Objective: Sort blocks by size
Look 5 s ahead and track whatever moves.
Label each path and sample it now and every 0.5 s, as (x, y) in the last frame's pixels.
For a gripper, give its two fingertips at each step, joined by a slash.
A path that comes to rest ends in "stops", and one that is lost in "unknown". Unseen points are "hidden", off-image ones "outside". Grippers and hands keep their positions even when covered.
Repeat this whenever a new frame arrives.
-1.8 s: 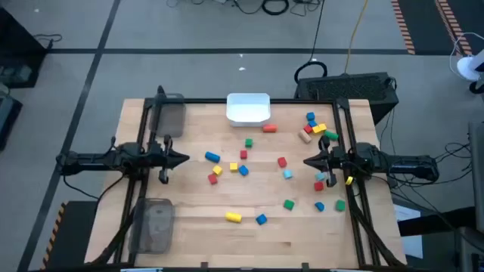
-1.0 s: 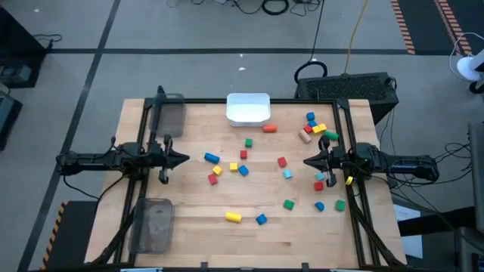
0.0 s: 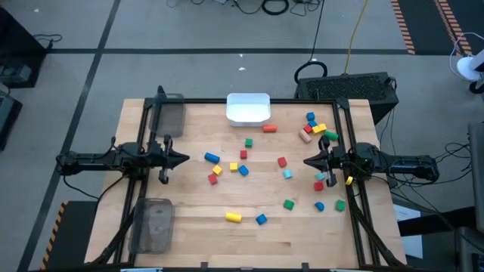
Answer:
orange cylinder block: (269, 128) (269, 128) (269, 128) (269, 128) (269, 128) (269, 128) (269, 128) (269, 128) (270, 128) (269, 126) (257, 118)
robot's left gripper: (190, 158)/(190, 158) (189, 156)/(189, 156) (189, 150)/(189, 151) (185, 141)/(186, 142) (188, 141)/(188, 142) (190, 136)/(191, 136) (193, 136)/(193, 137) (192, 138)/(193, 138) (192, 138)/(193, 139) (191, 133)/(191, 134) (191, 133)/(191, 133)
robot's right gripper: (303, 162)/(303, 162) (304, 150)/(304, 150) (297, 142)/(297, 142) (283, 131)/(283, 131) (271, 130)/(274, 124) (271, 128)/(273, 121) (271, 130)/(273, 122) (272, 132)/(274, 125) (273, 135)/(274, 130) (273, 132)/(274, 127) (257, 117)/(258, 112)

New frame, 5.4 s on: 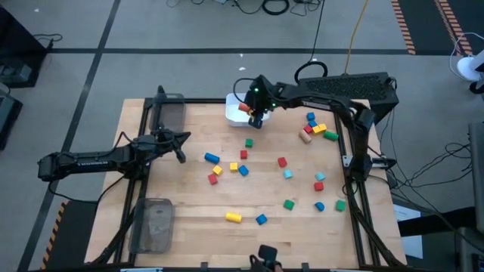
orange cylinder block: (246, 109) (249, 109) (252, 109) (256, 104) stops
robot's right gripper: (248, 113)/(249, 109) (253, 113)/(255, 109) (253, 115)/(256, 109) (254, 109)/(256, 103) (273, 113)/(275, 107) (293, 126)/(297, 120) (304, 140)/(309, 135) (302, 140)/(307, 135) (302, 142)/(307, 137) (301, 139)/(303, 137) (286, 132)/(288, 130)

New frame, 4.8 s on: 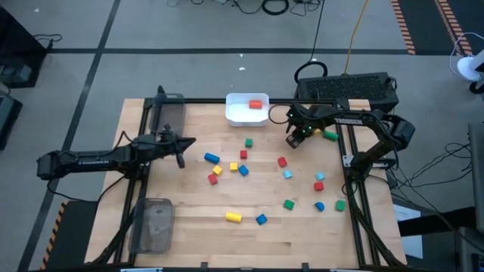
blue cylinder block: (212, 158) (212, 158) (212, 158) (212, 158) (212, 158) (212, 158) (212, 158) (213, 158) (214, 151) (219, 149) (222, 149)
robot's left gripper: (196, 139)/(196, 140) (201, 134)/(203, 140) (207, 138)/(209, 145) (209, 146)/(210, 153) (207, 151)/(207, 158) (207, 154)/(207, 161) (210, 151)/(211, 163) (213, 152)/(214, 161) (214, 147)/(215, 153) (221, 147)/(222, 153) (224, 146)/(225, 153)
robot's right gripper: (295, 137)/(298, 134) (273, 122)/(276, 119) (256, 116)/(258, 113) (249, 111)/(252, 108) (249, 112)/(252, 106) (245, 118)/(248, 109) (243, 127)/(246, 117) (247, 136)/(250, 125) (242, 141)/(243, 130) (232, 151)/(232, 140) (225, 155)/(224, 143)

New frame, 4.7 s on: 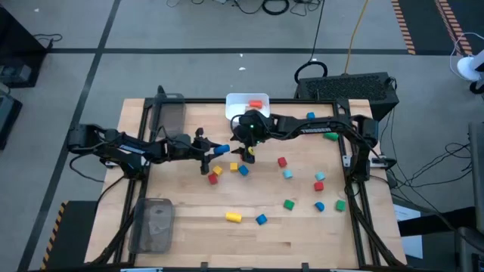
blue cylinder block: (222, 150) (222, 149) (223, 149) (223, 149) (232, 138) (242, 127) (251, 116) (250, 118) stops
robot's left gripper: (222, 147)/(223, 153) (224, 146)/(225, 153) (224, 146)/(225, 153) (224, 145)/(225, 153) (220, 138)/(223, 149) (220, 137)/(223, 148) (217, 131)/(221, 141) (220, 133)/(223, 141) stops
robot's right gripper: (231, 153)/(230, 142) (224, 153)/(224, 142) (225, 152)/(225, 144) (226, 150)/(226, 144) (236, 129)/(237, 123) (251, 107)/(254, 103) (251, 112)/(255, 105) (265, 117)/(270, 108) (295, 133)/(300, 125) (317, 144)/(322, 136) (323, 139)/(329, 131)

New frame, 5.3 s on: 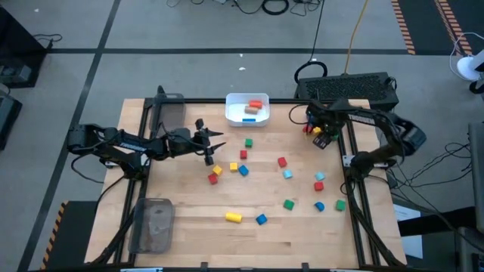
green cylinder block: (330, 135) (329, 138) (330, 138) hidden hidden hidden hidden hidden hidden (233, 113) (233, 113)
robot's right gripper: (328, 139)/(334, 132) (327, 141)/(331, 134) (326, 141)/(329, 137) (310, 143)/(313, 139) (285, 135)/(287, 132) (264, 121)/(266, 117) (244, 109)/(246, 105) (240, 110)/(244, 105) (248, 110)/(252, 103) (270, 110)/(274, 103) (299, 118)/(303, 111)

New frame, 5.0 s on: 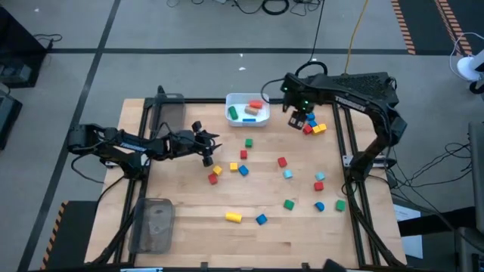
yellow cube: (316, 129) (316, 129) (316, 131) (315, 131) (302, 143) (302, 143) hidden (302, 143) stops
robot's left gripper: (220, 136)/(222, 144) (221, 136)/(223, 144) (221, 135)/(223, 143) (221, 135)/(223, 143) (220, 135)/(223, 143) (221, 135)/(223, 143) (225, 154)/(226, 162) (223, 186)/(221, 195) (216, 199)/(215, 209) (215, 201)/(213, 211) (215, 197)/(215, 206)
robot's right gripper: (299, 118)/(303, 111) (315, 127)/(321, 123) (319, 128)/(326, 125) (315, 133)/(321, 129) (303, 141)/(309, 138) (284, 148)/(289, 143) (259, 173)/(260, 165) (247, 198)/(247, 189) (236, 212)/(236, 203) (231, 222)/(231, 211) (235, 223)/(236, 210)

